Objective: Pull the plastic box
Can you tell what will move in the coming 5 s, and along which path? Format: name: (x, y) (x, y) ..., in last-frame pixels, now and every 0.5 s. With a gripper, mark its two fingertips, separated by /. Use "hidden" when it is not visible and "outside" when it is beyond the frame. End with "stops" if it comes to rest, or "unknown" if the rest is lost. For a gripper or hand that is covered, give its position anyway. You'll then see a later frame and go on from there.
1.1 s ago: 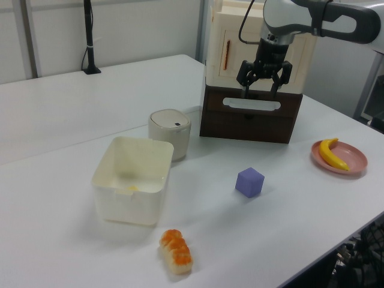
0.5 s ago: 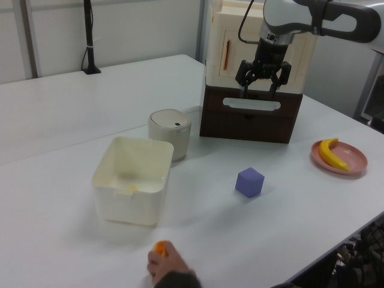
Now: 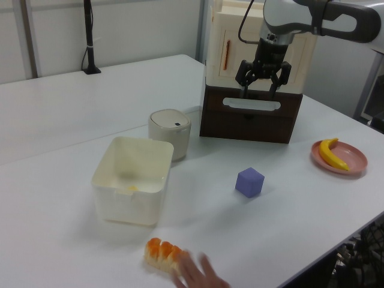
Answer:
gripper: (270, 97)/(244, 97) (270, 97)/(244, 97) (270, 97)/(244, 97) (270, 97)/(244, 97) (268, 98)/(242, 98) (251, 100)/(229, 105) (198, 125)/(191, 141) (179, 145)/(178, 164) (163, 144)/(162, 164) (159, 155)/(158, 175) (164, 162)/(163, 182)

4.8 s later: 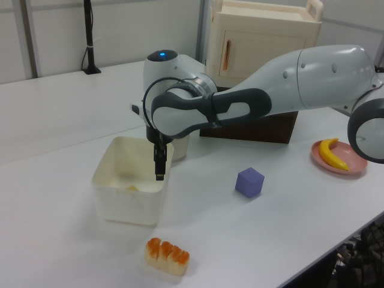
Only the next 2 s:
white plastic box: (133, 179) (147, 184) (166, 185) (176, 182) (176, 182)
small yellow item: (132, 192) (146, 196) (164, 196) (174, 193) (174, 193)
gripper: (161, 158)/(160, 179) (173, 166)/(174, 187) (193, 161)/(193, 181) (205, 153)/(205, 172) (194, 138)/(187, 157)

